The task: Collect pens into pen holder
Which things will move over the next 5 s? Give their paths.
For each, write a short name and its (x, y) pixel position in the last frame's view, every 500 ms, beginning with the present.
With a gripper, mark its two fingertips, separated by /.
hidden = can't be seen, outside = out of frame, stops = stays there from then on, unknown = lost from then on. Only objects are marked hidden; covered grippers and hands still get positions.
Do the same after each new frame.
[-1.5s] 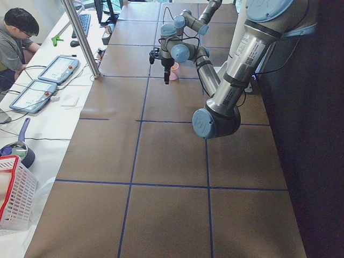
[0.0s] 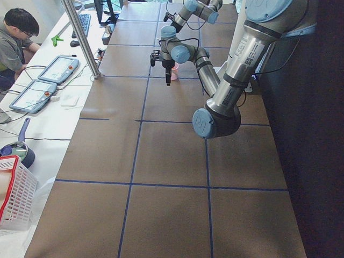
robot's left gripper: (169, 86)/(169, 76) (169, 86)/(169, 76) (169, 86)/(169, 76) (169, 85)/(169, 75) (169, 85)/(169, 75) (169, 84)/(169, 75) (169, 84)/(169, 74) (165, 87)/(166, 77) (152, 101)/(157, 92) (139, 121)/(148, 111) (130, 156)/(140, 141)
robot's right gripper: (163, 44)/(163, 43) (163, 50)/(163, 49) (164, 55)/(165, 54) (167, 58)/(167, 57) (168, 60)/(169, 58) (169, 61)/(171, 55) (167, 57)/(169, 51) (166, 52)/(168, 45) (161, 37)/(161, 31) (161, 17)/(159, 12) (170, 2)/outside

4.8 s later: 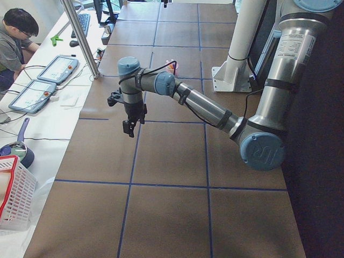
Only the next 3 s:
robot's left gripper: (133, 137)/(143, 125) (133, 179)/(143, 162) (148, 201)/(155, 181) (147, 193)/(155, 174) (150, 193)/(156, 173) (155, 195)/(160, 175) (157, 196)/(161, 177)
robot's right gripper: (165, 8)/(162, 2) outside (180, 0)/outside (181, 1)/outside stops

